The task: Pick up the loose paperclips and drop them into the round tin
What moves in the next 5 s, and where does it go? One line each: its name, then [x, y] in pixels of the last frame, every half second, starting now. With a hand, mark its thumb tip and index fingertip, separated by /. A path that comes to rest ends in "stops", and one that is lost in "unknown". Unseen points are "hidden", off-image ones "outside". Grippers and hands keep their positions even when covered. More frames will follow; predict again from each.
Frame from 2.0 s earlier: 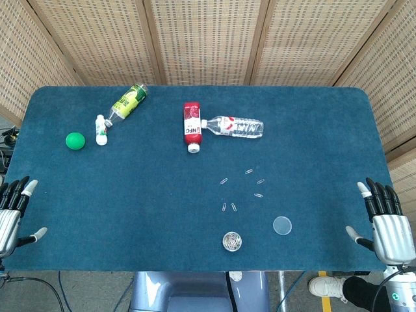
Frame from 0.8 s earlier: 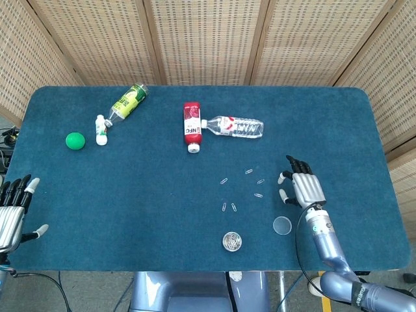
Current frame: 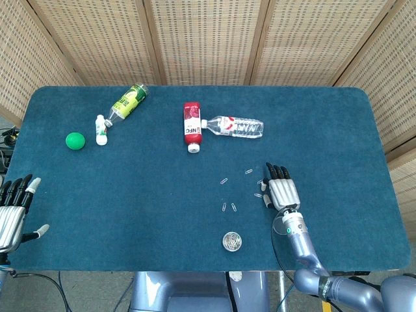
silver paperclip: [258, 195] [258, 195] [258, 195] hidden hidden hidden hidden hidden hidden [231, 241] [231, 241]
right robot hand: [265, 196]/[263, 190] [260, 197]/[258, 192] [258, 197]/[256, 193] [252, 194]/[252, 191] [240, 196]/[239, 193] [224, 231]/[220, 226] [223, 239]/[219, 235] [224, 243]/[219, 237] [227, 237]/[219, 229] [236, 216]/[226, 205] [253, 187]/[248, 176]

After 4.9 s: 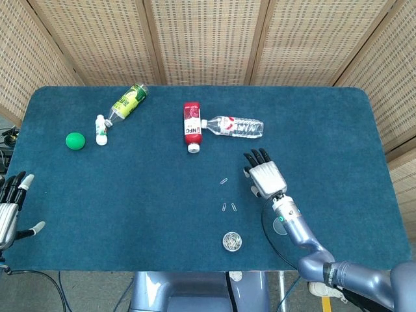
right robot hand: [252, 188]/[247, 176] [257, 185]/[253, 175] [259, 184]/[256, 177] [260, 184]/[258, 179] [260, 184]/[258, 180] [259, 183]/[256, 179] [228, 213]/[224, 209] [221, 233]/[217, 229] [224, 238]/[220, 234] [226, 237]/[221, 231] [230, 220]/[219, 209]

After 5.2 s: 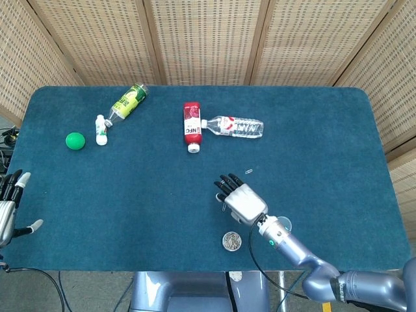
right robot hand: [232, 214]/[218, 200] [239, 184]/[231, 173] [244, 175]/[239, 167] [247, 174]/[244, 169] [246, 173]/[243, 169] [244, 172]/[242, 168] [233, 187]/[229, 183] [235, 230]/[231, 227] [229, 241]/[226, 238] [225, 244]/[219, 239] [227, 241]/[222, 237]

